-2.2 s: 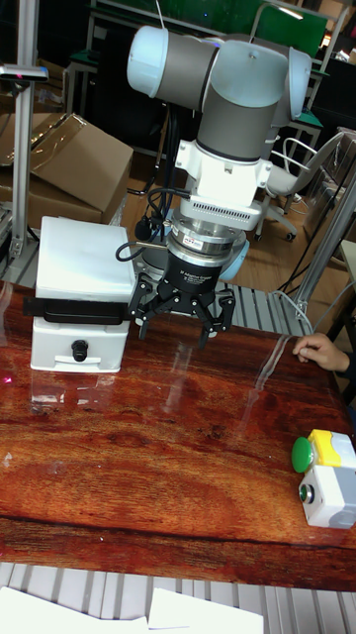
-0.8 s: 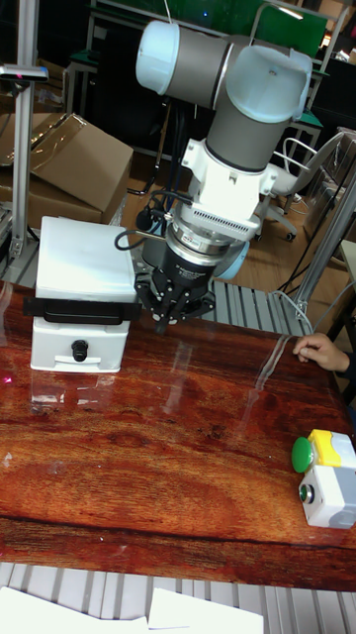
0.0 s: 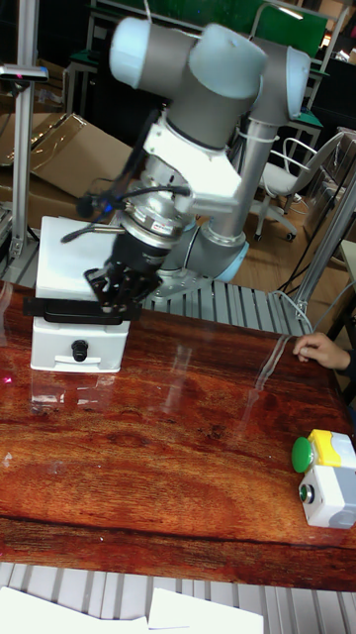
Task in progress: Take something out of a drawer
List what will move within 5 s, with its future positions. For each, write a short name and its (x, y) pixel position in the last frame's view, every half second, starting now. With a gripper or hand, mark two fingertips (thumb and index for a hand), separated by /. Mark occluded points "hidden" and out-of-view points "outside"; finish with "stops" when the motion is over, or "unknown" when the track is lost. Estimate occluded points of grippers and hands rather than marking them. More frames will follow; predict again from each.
white plastic drawer cabinet: (83, 294) (83, 294) (83, 294) (83, 294) (80, 306) (77, 316) (74, 327) (72, 338) (70, 345) (70, 349) (69, 352)
white drawer with black handle: (83, 290) (83, 290) (83, 290) (83, 290) (80, 303) (76, 314) (73, 326) (71, 339) (69, 347) (69, 351) (68, 356)
black two-finger gripper: (104, 321)/(108, 322) (101, 334)/(105, 333) (97, 330)/(99, 328) (93, 315)/(94, 313) (91, 318)/(92, 315) (90, 330)/(91, 327) (88, 345)/(89, 341) (86, 361)/(88, 356) (88, 371)/(90, 364) (101, 373)/(103, 360) (113, 376)/(117, 356)
human hand: (301, 352)/(294, 354) (246, 314)/(238, 307) (183, 282)/(175, 269) (136, 264)/(128, 251) (130, 269)/(125, 255) (132, 277)/(126, 263) (133, 287)/(128, 272) (135, 296)/(129, 282) (148, 305)/(141, 293) (205, 324)/(199, 316) (261, 342)/(256, 340)

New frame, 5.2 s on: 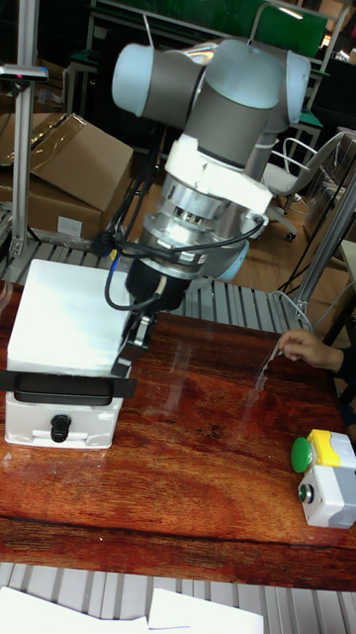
black two-finger gripper: (118, 377)/(122, 354) (133, 379)/(137, 357) (152, 384)/(155, 362) (153, 388)/(155, 369) (150, 388)/(151, 374) (141, 384)/(142, 377) (140, 386)/(141, 379) (139, 387)/(140, 382) (138, 388)/(138, 383) (136, 389)/(137, 384) (135, 390)/(136, 386)

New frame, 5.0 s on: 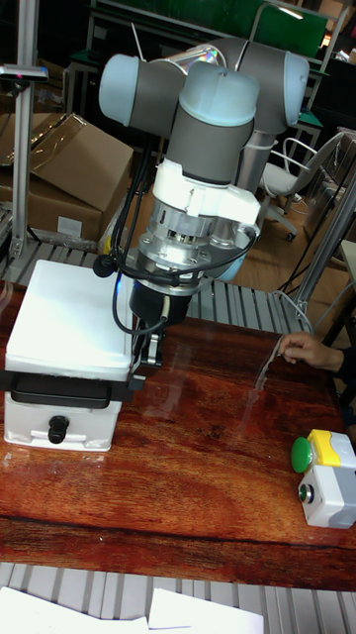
white plastic drawer cabinet: (70, 355) (70, 355) (70, 356) (71, 357) (74, 356) (77, 355) (81, 355) (82, 355) (82, 355) (82, 355) (82, 360)
white drawer with black handle: (68, 359) (68, 359) (68, 360) (70, 361) (72, 361) (75, 359) (78, 358) (77, 365) (75, 373) (74, 381) (72, 393)
black and white box with red button: hidden hidden hidden hidden hidden hidden hidden hidden hidden (84, 367) (83, 377)
black two-finger gripper: (135, 390)/(136, 386) (135, 391)/(136, 387) (135, 392)/(137, 387) (137, 393)/(138, 389) (139, 393)/(140, 388) (141, 391)/(142, 387) (145, 391)/(146, 386) (144, 398)/(145, 393) (143, 407)/(144, 403) (142, 415)/(144, 410) (143, 429)/(144, 424)

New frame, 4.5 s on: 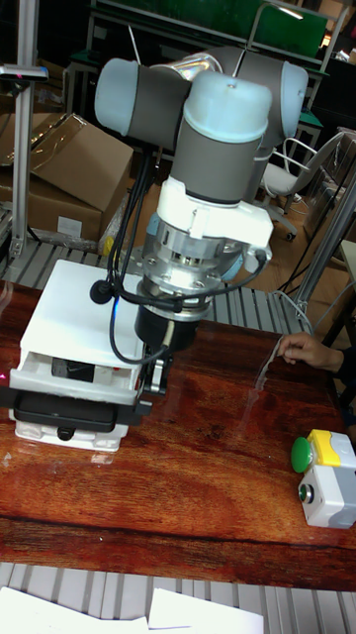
white plastic drawer cabinet: (82, 355) (82, 360) (81, 365) (80, 368) stops
white drawer with black handle: (74, 381) (72, 393) (70, 405) (69, 412) (69, 415) (68, 419) stops
black and white box with red button: (84, 367) (83, 377) (82, 387) (81, 393) (81, 396) (80, 398) stops
black two-finger gripper: (142, 415)/(144, 410) (143, 429)/(144, 424) (144, 443)/(145, 438) (144, 450)/(145, 445) (145, 455)/(146, 445) (147, 461)/(149, 440) (148, 451)/(153, 424) (149, 419)/(158, 392) (149, 386)/(162, 360) (147, 382)/(161, 356) (145, 377)/(159, 351)

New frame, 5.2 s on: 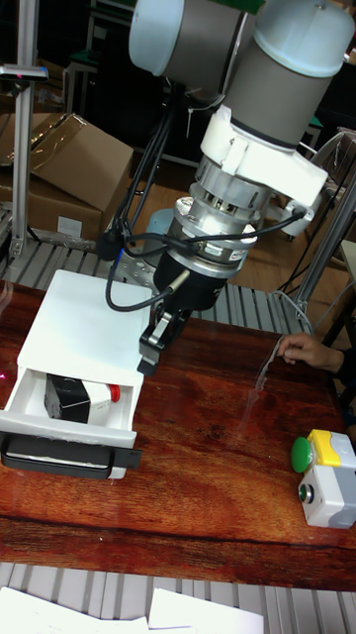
white plastic drawer cabinet: (80, 369) (80, 369) (80, 369) (83, 361) (86, 353) (89, 346) (92, 339) (94, 333) stops
white drawer with black handle: (68, 420) (68, 420) (68, 420) (74, 409) (80, 398) (84, 390) (87, 381) (90, 373) stops
black and white box with red button: (80, 399) (80, 399) (80, 399) (84, 389) (87, 378) (90, 370) (93, 361) (95, 354) stops
black two-finger gripper: (145, 374)/(159, 349) (137, 384)/(150, 357) (130, 392)/(143, 364) (151, 380)/(163, 353) (171, 368)/(183, 343) (177, 364)/(187, 338) (171, 365)/(179, 339) (166, 367)/(172, 339) (158, 365)/(165, 338) (151, 364)/(158, 337) (143, 365)/(149, 338)
human hand: (285, 354)/(279, 354) (234, 345)/(221, 341) (194, 338)/(174, 330) (175, 329)/(161, 317) (156, 319)/(147, 303) (175, 324)/(170, 310) (244, 345)/(239, 341) (298, 363)/(294, 366) (299, 362)/(294, 365) stops

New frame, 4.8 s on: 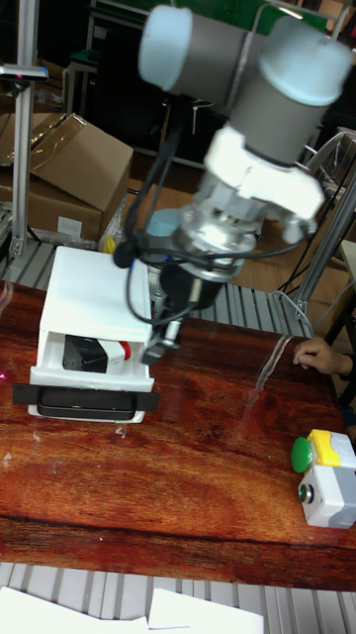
white drawer with black handle: (90, 373) (90, 373) (90, 373) (90, 373) (90, 379) (90, 381) (89, 383) stops
black two-finger gripper: (148, 364)/(155, 336) (135, 368)/(141, 341) (123, 372)/(128, 345) (112, 376)/(117, 349) (113, 382)/(117, 356) (114, 381)/(121, 355) (116, 380)/(126, 353) (118, 379)/(131, 353) (119, 378)/(140, 355) (120, 377)/(149, 358) (116, 385)/(163, 364)
human hand: (299, 360)/(295, 363) (299, 360)/(295, 363) (299, 360)/(295, 362) (299, 359)/(295, 362) (299, 360)/(294, 363) (297, 362)/(293, 365) (296, 364)/(291, 366) stops

